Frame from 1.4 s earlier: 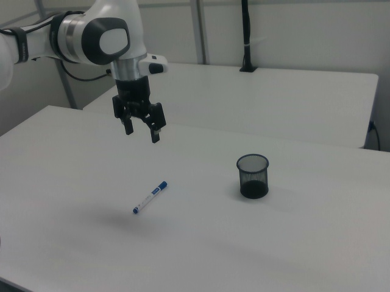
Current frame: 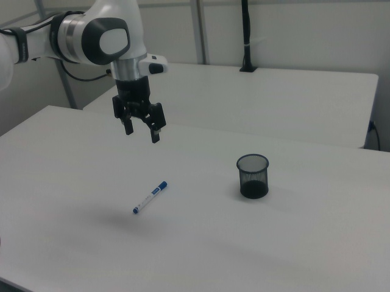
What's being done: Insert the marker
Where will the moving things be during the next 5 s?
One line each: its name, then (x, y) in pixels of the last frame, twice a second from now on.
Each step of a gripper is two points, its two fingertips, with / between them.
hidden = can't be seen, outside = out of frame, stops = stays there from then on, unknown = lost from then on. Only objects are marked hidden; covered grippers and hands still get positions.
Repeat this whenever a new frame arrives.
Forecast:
gripper: (156, 141)/(132, 134) (156, 141)/(132, 134) (155, 142)/(131, 135) (149, 152)/(128, 144) (153, 168)/(133, 159) (160, 175)/(142, 166) (172, 189)/(155, 180) (171, 190)/(155, 182) (170, 188)/(159, 183) (168, 190)/(159, 185) (166, 188)/(162, 186)

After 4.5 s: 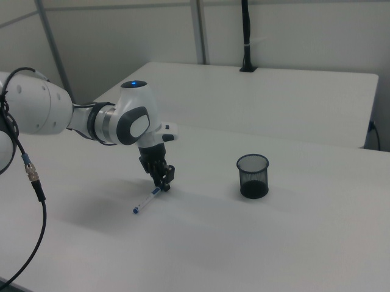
blue and white marker: (150, 197) (148, 197) (156, 183) (168, 164) (179, 146) (212, 130) (255, 116) (257, 148) (255, 165) (252, 168) (250, 169)
gripper: (168, 189)/(159, 185) (166, 188)/(162, 186) (167, 185)/(163, 183) (171, 169)/(167, 167) (189, 141)/(185, 139) (234, 104)/(230, 102) (271, 92)/(267, 89) (275, 132)/(271, 129) (269, 140)/(263, 137) (265, 147)/(245, 135) (203, 144)/(184, 133)

